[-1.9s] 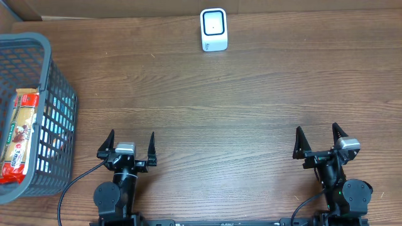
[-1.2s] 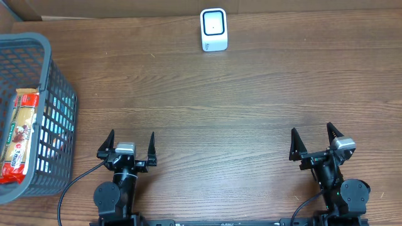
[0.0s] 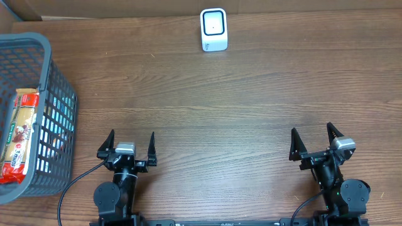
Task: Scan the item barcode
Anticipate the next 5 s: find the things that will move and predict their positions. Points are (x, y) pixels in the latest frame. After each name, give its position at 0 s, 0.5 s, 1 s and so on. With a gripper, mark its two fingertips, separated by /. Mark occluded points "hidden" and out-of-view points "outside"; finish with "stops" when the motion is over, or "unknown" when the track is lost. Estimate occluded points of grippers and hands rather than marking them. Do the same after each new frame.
robot's left gripper: (116, 131)/(150, 134) (115, 131)/(150, 134) (99, 123)/(139, 126) (83, 85)/(129, 91) (54, 34)/(106, 37) outside/(15, 49) outside/(21, 77) outside/(20, 90) (10, 117)/(34, 106) (27, 128)/(46, 119) (29, 132)/(47, 123)

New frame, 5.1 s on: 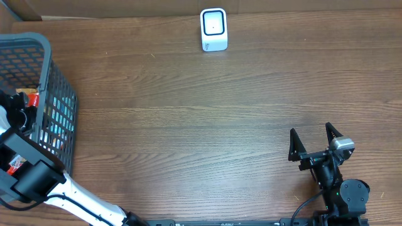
white tube with gold cap: hidden hidden (23, 119) (15, 117) (21, 73) (98, 58) (146, 95) (175, 114) (181, 117) stops
robot's left gripper: (31, 133)/(49, 124) (40, 131)/(46, 128) (39, 127)/(42, 126) (6, 101)/(8, 100) outside (101, 34)/(102, 34) (157, 81)/(157, 81) (176, 97)/(176, 97) (168, 106)/(194, 104) (160, 67)/(191, 65) (83, 49)/(126, 42)

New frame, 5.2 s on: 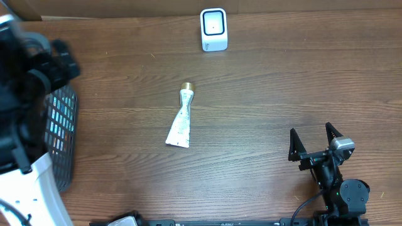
robot's left gripper: (22, 69)/(64, 48) outside outside outside outside/(12, 104) outside/(23, 111) outside/(23, 112) outside/(22, 110) outside/(23, 110) outside/(18, 106) outside/(25, 116)

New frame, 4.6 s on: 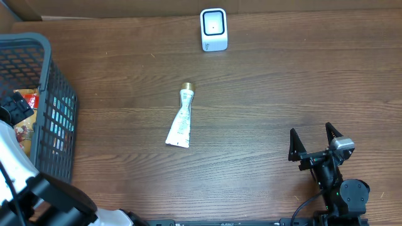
orange spaghetti packet: (20, 136) (20, 136) (20, 136) (19, 136) (13, 123) (5, 109) (28, 98) (97, 77) (137, 97) (157, 111) (162, 116)
robot's left gripper: outside/(20, 108) outside/(28, 119) (9, 139)/(39, 128) (23, 129)/(24, 128) (24, 127)/(26, 126) outside outside (88, 66)/(89, 66) (138, 89)/(138, 89) (155, 99)/(156, 99) (141, 99)/(169, 94)

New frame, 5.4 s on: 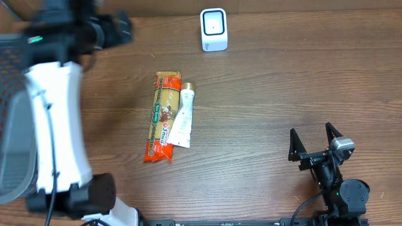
small teal packet: hidden (59, 116) (59, 116) (59, 116) (58, 115) (48, 109) (25, 80) (67, 53) (175, 78) (210, 110) (209, 122)
robot's left gripper: (92, 36)/(127, 25) outside outside/(26, 103) (27, 123)/(53, 111) (49, 116)/(70, 110) (58, 116)/(59, 115) (9, 73)/(10, 72) (75, 48)/(76, 48) (190, 72)/(191, 72) (204, 106)/(216, 106) (198, 99)/(227, 99)

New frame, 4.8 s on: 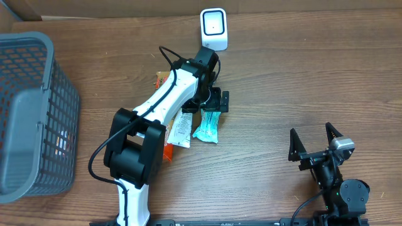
robot's left gripper: (198, 111)/(226, 110) (162, 46)/(199, 45) (7, 89)/(42, 61) outside/(20, 91) (8, 141)/(30, 111) (12, 142)/(41, 120) (14, 137)/(45, 121) (40, 147)/(64, 134) (44, 148)/(66, 136) (41, 153)/(59, 143) (44, 147)/(62, 136)

